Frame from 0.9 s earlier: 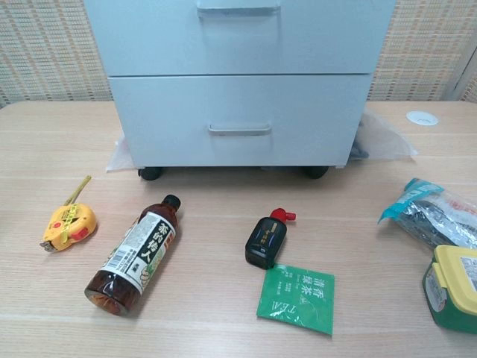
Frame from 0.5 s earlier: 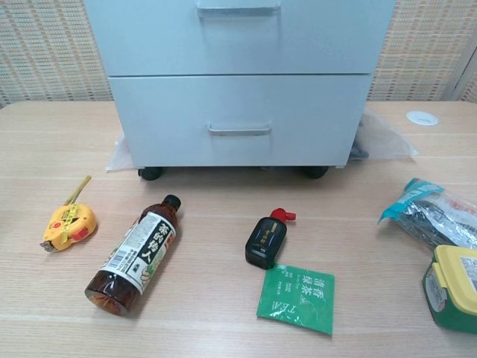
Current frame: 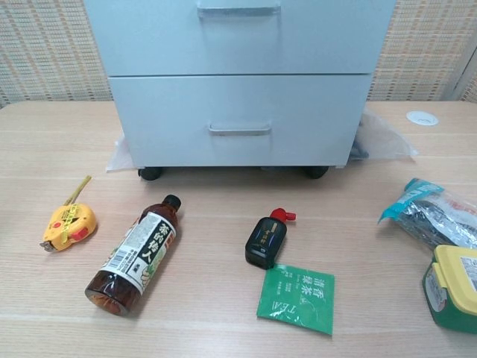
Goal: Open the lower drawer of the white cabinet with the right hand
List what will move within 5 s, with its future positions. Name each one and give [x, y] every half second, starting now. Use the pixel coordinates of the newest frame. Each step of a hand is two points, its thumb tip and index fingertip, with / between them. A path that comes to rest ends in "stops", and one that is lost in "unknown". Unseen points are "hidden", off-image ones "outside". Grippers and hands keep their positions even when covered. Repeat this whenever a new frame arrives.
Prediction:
white drawer with handle: [239, 36] [239, 36] [239, 36] [239, 36] [239, 36] [239, 37] [239, 41] [239, 46] [239, 48] [239, 52] [239, 57]
black robot hand: outside outside outside [338, 48]/[290, 1] [309, 46]/[265, 2] [300, 57]/[261, 9] [307, 66]/[264, 14] [309, 74]/[260, 20] [317, 80]/[256, 24] [325, 89]/[260, 29] [334, 100]/[263, 36]

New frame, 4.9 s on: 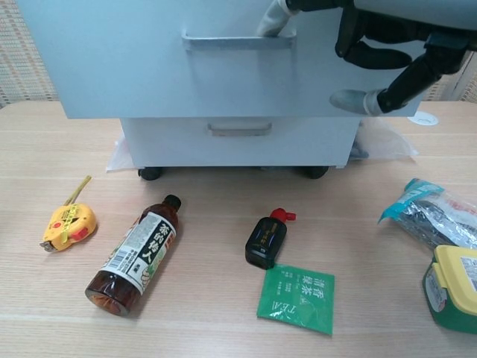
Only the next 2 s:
black robot hand: [332, 98]/[263, 35] [342, 106]/[264, 40] [363, 108]/[280, 37] [380, 109]/[292, 36] outside

